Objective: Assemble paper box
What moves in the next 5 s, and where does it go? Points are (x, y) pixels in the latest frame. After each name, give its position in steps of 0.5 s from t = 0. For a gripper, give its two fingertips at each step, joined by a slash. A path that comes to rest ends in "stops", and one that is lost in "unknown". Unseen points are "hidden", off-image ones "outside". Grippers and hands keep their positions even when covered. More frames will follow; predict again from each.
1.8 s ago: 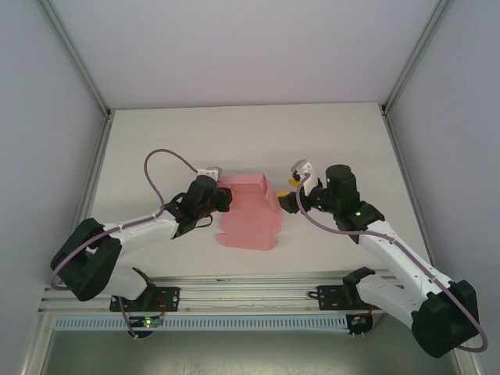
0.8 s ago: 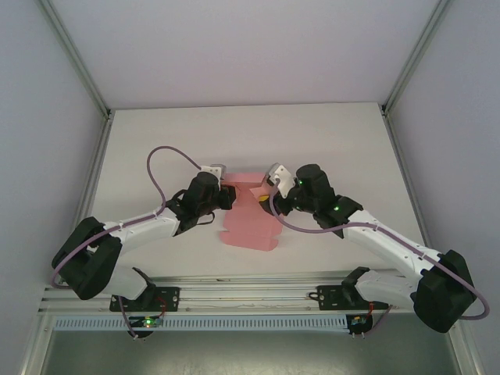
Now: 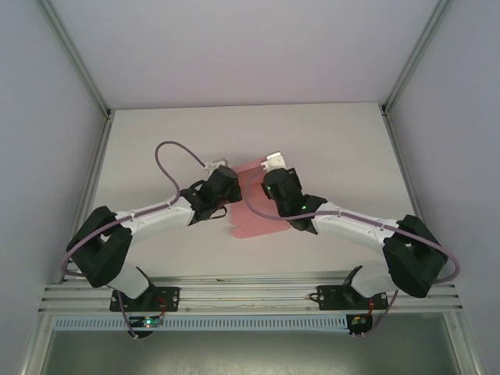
pink paper box: (259, 198) (256, 198) (256, 198) (256, 198) (257, 200) (262, 197) (265, 192) (268, 187) (265, 187) (258, 194) (252, 200)
robot's right gripper: (278, 167)/(278, 167) (278, 169)/(278, 169) (278, 170)/(286, 168) (261, 183)/(287, 169) (268, 185)/(288, 173) (276, 171)/(279, 170) (283, 163)/(284, 163) (277, 155)/(277, 155) (275, 154)/(276, 153) (264, 170)/(280, 162) (273, 176)/(300, 162)

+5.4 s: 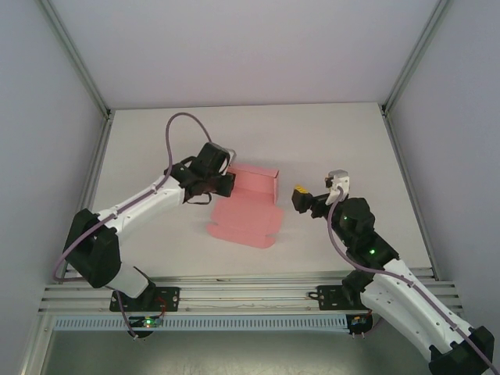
pink paper box: (248, 205) (236, 214) (230, 216) (231, 208) (232, 205) (232, 205) (232, 205) (229, 199) (234, 190) (246, 185) (248, 186)
robot's left gripper: (232, 182)/(233, 182) (233, 178)/(233, 179) (237, 194)/(237, 195) (243, 191)/(243, 195) (249, 181)/(247, 206) (245, 158)/(254, 187) (154, 164)/(187, 161) (154, 192)/(184, 184) (155, 193)/(184, 184) (169, 191)/(197, 185) (189, 185)/(216, 186)
robot's right gripper: (297, 185)/(324, 179) (302, 192)/(329, 188) (312, 192)/(341, 190) (314, 191)/(343, 190) (313, 192)/(342, 190) (301, 196)/(327, 190) (256, 191)/(274, 179) (240, 197)/(251, 187) (252, 193)/(254, 191) (266, 198)/(269, 198) (263, 188)/(279, 186)

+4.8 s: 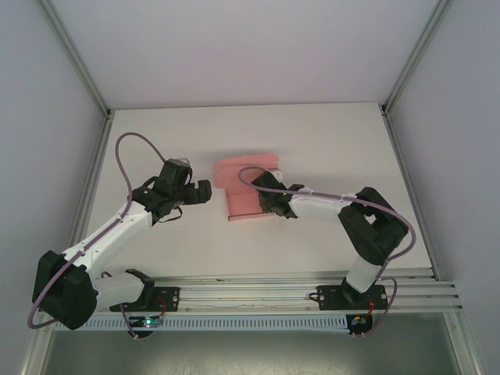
pink paper box: (248, 186) (248, 186) (248, 186) (248, 186) (247, 184) (248, 181) (248, 178) (249, 178) (251, 184) (251, 193) (249, 199)
robot's left gripper: (179, 189)/(207, 186) (201, 173)/(226, 179) (214, 165)/(231, 174) (222, 171)/(227, 174) (224, 171)/(224, 172) (226, 168)/(226, 168) (226, 162)/(226, 162) (229, 162)/(229, 162) (232, 174)/(232, 173) (233, 185)/(244, 184) (222, 199)/(248, 200)
robot's right gripper: (267, 199)/(275, 197) (268, 173)/(293, 164) (264, 168)/(279, 151) (265, 167)/(271, 160) (268, 166)/(269, 166) (270, 165)/(270, 165) (267, 158)/(267, 158) (267, 159)/(267, 159) (269, 173)/(269, 173) (273, 182)/(273, 182) (272, 186)/(273, 186)

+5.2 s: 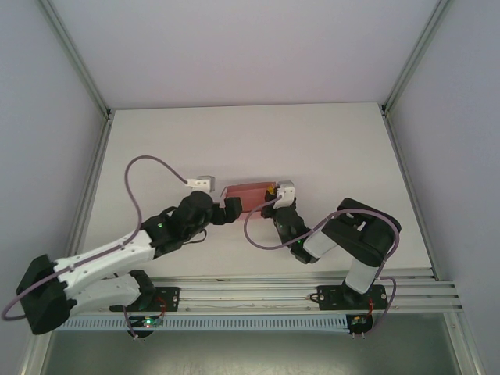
pink paper box: (248, 201) (245, 205) (241, 209) (238, 213) (240, 211) (242, 210) (246, 211) (248, 213) stops
robot's left gripper: (214, 200)/(239, 200) (192, 194)/(212, 179) (213, 210)/(227, 192) (215, 209)/(228, 194) (217, 211)/(228, 200) (219, 211)/(230, 201) (223, 209)/(233, 201) (226, 208)/(235, 203) (226, 207)/(235, 203) (226, 207)/(233, 204) (228, 209)/(229, 209)
robot's right gripper: (270, 187)/(270, 187) (265, 190)/(265, 190) (260, 193)/(261, 193) (255, 203)/(264, 200) (250, 217)/(275, 207) (262, 206)/(287, 197) (255, 194)/(276, 190) (255, 205)/(268, 204) (256, 204)/(268, 203) (256, 204)/(268, 203) (258, 201)/(278, 200)

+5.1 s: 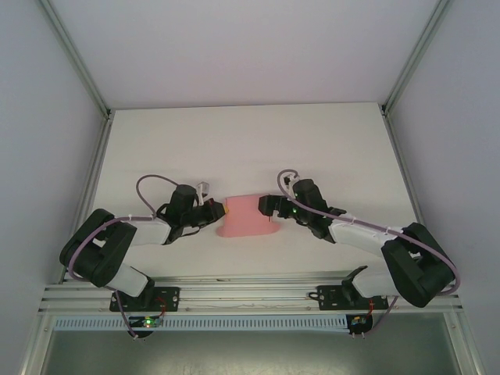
pink paper box: (248, 216) (250, 215) (251, 214) (254, 208) (259, 201) (263, 194) (263, 193) (263, 194) (262, 195) (257, 201) (251, 209)
robot's left gripper: (227, 209)/(227, 209) (227, 209)/(227, 209) (228, 209)/(228, 209) (219, 181)/(236, 185) (237, 188)/(255, 216) (259, 196)/(268, 228) (255, 187)/(262, 213) (253, 188)/(258, 206) (255, 190)/(258, 202) (252, 196)/(255, 208) (251, 205)/(253, 217)
robot's right gripper: (260, 200)/(281, 200) (256, 209)/(272, 213) (259, 205)/(266, 209) (269, 196)/(275, 199) (279, 186)/(285, 191) (275, 184)/(279, 191) (272, 184)/(275, 191) (273, 184)/(276, 192) (271, 183)/(278, 199) (293, 167)/(303, 181) (304, 163)/(320, 167)

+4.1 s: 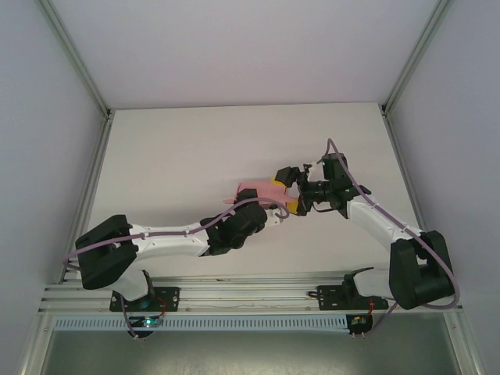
pink paper box: (262, 195) (256, 203) (250, 210) (244, 218) stops
robot's left gripper: (257, 192)/(259, 204) (250, 200)/(253, 211) (246, 207)/(249, 219) (239, 217)/(242, 231) stops
robot's right gripper: (272, 181)/(281, 201) (299, 162)/(311, 173) (295, 171)/(313, 171) (279, 185)/(299, 179) (273, 199)/(287, 191) (262, 207)/(269, 200) (262, 205)/(265, 203) stops

